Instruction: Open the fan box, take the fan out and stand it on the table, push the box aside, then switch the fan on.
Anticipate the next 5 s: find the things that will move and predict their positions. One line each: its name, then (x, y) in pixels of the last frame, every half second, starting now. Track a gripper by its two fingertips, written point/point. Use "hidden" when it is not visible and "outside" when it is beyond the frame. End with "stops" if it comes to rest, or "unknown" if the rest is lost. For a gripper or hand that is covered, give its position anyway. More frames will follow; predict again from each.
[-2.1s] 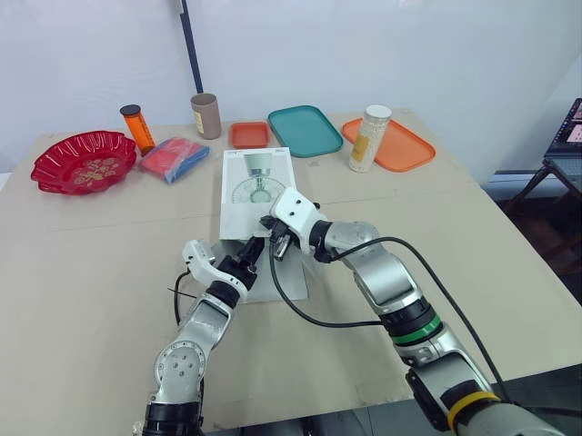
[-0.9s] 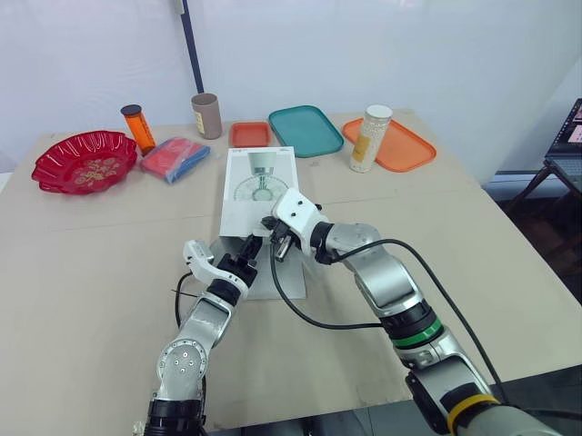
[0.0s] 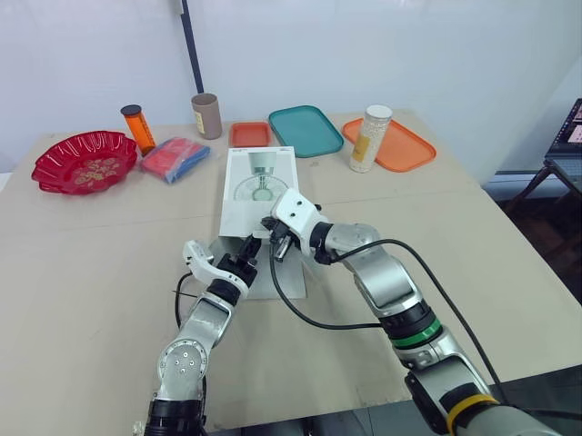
mint green desk fan: hidden (256, 207) (256, 218) (255, 226) (255, 231) (255, 234) (255, 236) (256, 236) (256, 236) (256, 236) (253, 242)
left gripper: (257, 229)/(257, 236) (260, 241)/(259, 247) (251, 257)/(250, 263) (247, 268)/(246, 274) (245, 274)/(244, 279) (243, 277)/(242, 282) (240, 276)/(239, 283) (239, 265)/(239, 275) (244, 256)/(243, 269) (245, 257)/(244, 270) (241, 264)/(240, 276)

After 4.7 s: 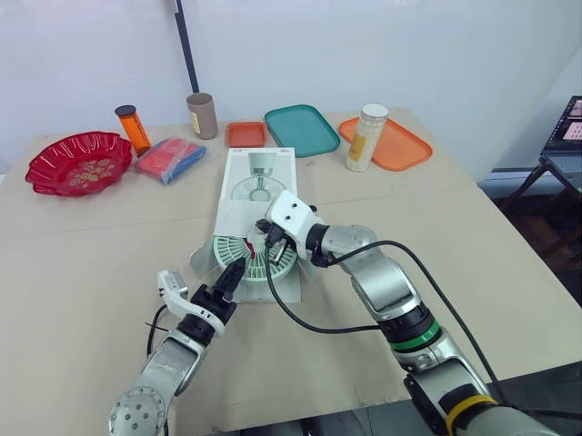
white cardboard fan box: (257, 218) (257, 218) (257, 219) (256, 219) (256, 219) (252, 220) (246, 223) (240, 223) (235, 226) (231, 227) (230, 228)
mint green desk fan: (256, 236) (251, 245) (246, 254) (242, 263) (231, 274) (221, 284) (217, 297) (216, 303) (209, 312) (203, 318) (199, 321)
left gripper: (245, 257)/(244, 270) (239, 269)/(238, 281) (233, 281)/(232, 292) (227, 292)/(226, 302) (213, 304)/(212, 314) (204, 315)/(203, 325) (203, 331)/(202, 340) (205, 340)/(204, 349) (197, 349)/(196, 358) (190, 356)/(189, 366) (185, 360)/(184, 369)
right gripper: (256, 222)/(260, 229) (255, 222)/(259, 229) (255, 222)/(259, 228) (255, 222)/(258, 228) (254, 223)/(258, 229) (252, 225)/(256, 231) (247, 226)/(250, 233) (239, 223)/(243, 230) stops

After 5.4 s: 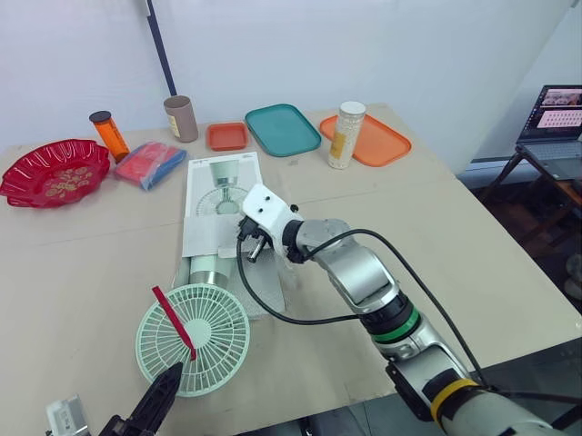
white cardboard fan box: (228, 229) (232, 228) (237, 225) (240, 223) (242, 223) (246, 222) stops
mint green desk fan: (196, 323) (198, 325) (202, 325) (205, 323) (206, 323) (210, 321) (210, 320) (209, 320) (211, 320) stops
left gripper: (181, 362)/(180, 372) (165, 370)/(164, 379) (152, 372)/(151, 380) (145, 368)/(142, 374) (132, 349)/(133, 365) (107, 314)/(117, 357) (128, 295)/(133, 345) (155, 292)/(155, 339) (176, 295)/(174, 338) (194, 300)/(189, 338) (203, 305)/(196, 340)
right gripper: (238, 223)/(242, 229) (242, 222)/(245, 229) (251, 226)/(255, 232) (274, 237)/(278, 262) (300, 246)/(304, 302) (308, 246)/(314, 301) (318, 246)/(325, 301) (324, 245)/(333, 302) stops

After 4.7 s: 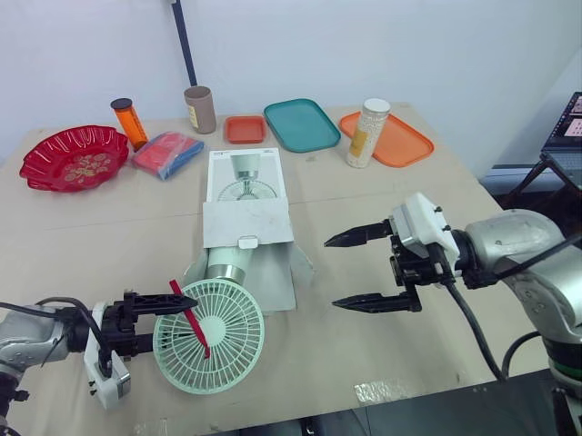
white cardboard fan box: (247, 222) (247, 222) (245, 223) (239, 223) (233, 220) (231, 219) (228, 224) (225, 232) stops
mint green desk fan: (213, 320) (216, 315) (217, 304) (215, 290) (212, 274) (209, 268) (202, 273) (190, 282) (167, 277) (126, 255) (73, 252)
left gripper: (198, 302)/(193, 339) (202, 306)/(197, 335) (200, 300)/(196, 324) (195, 282)/(193, 310) (188, 260)/(189, 294) (183, 251)/(184, 290) (174, 257)/(177, 299) (163, 268)/(168, 312) (139, 265)/(153, 307) (85, 242)/(118, 279) outside
right gripper: (324, 244)/(331, 303) (323, 247)/(330, 304) (323, 247)/(330, 304) (323, 245)/(330, 302) (322, 243)/(329, 300) (321, 244)/(328, 301) (320, 244)/(326, 302) (318, 244)/(324, 302) (316, 246)/(322, 303) (310, 251)/(319, 308) (303, 256)/(315, 313)

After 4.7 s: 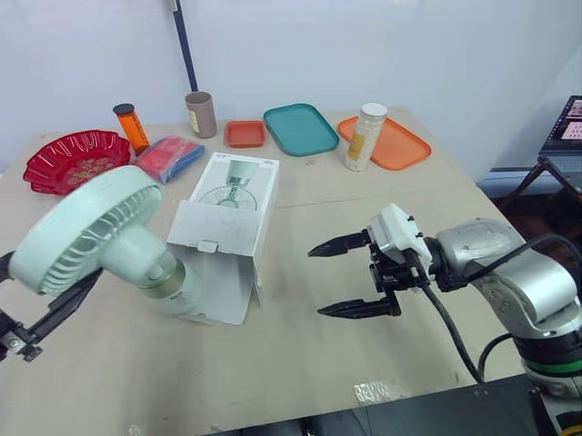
mint green desk fan: (107, 245) (50, 256) (5, 261) (11, 247) (27, 236) (37, 229) (43, 224) (51, 217) stops
left gripper: (60, 232)/(102, 268) outside outside outside (0, 203)/(9, 239) (0, 201)/(15, 237) (0, 198)/(24, 233) (5, 211)/(53, 247) (2, 228)/(37, 264) (0, 259)/(23, 293) (21, 294)/(47, 328)
right gripper: (307, 254)/(317, 312) (301, 256)/(314, 314) (295, 255)/(308, 311) (290, 241)/(293, 294) (287, 235)/(286, 288) (287, 235)/(284, 288) (288, 238)/(285, 291) (288, 238)/(286, 292) (289, 239)/(287, 293) (289, 241)/(288, 295) (288, 243)/(289, 300)

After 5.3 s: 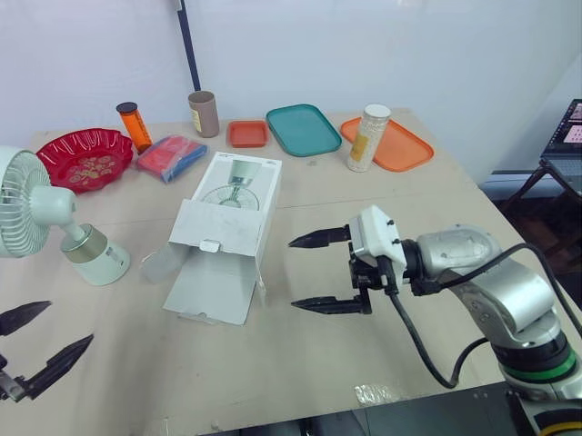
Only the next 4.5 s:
white cardboard fan box: (225, 233) (225, 233) (225, 233) (225, 233) (224, 233) (222, 231) (220, 228) (197, 255) (203, 256) (232, 245)
left gripper: (52, 302)/(94, 334) (105, 300)/(129, 349) (130, 303)/(143, 362) (148, 307)/(153, 375) (157, 305)/(160, 376) (153, 296)/(161, 357) (148, 287)/(163, 339) (144, 279)/(162, 327) (150, 275)/(167, 322) (161, 261)/(180, 306)
right gripper: (288, 245)/(290, 304) (300, 272)/(304, 328) (293, 272)/(287, 320) (281, 265)/(263, 305) (270, 260)/(248, 290) (262, 256)/(248, 276) (254, 252)/(247, 262) (252, 253)/(251, 258) (262, 249)/(262, 254) (289, 250)/(289, 255)

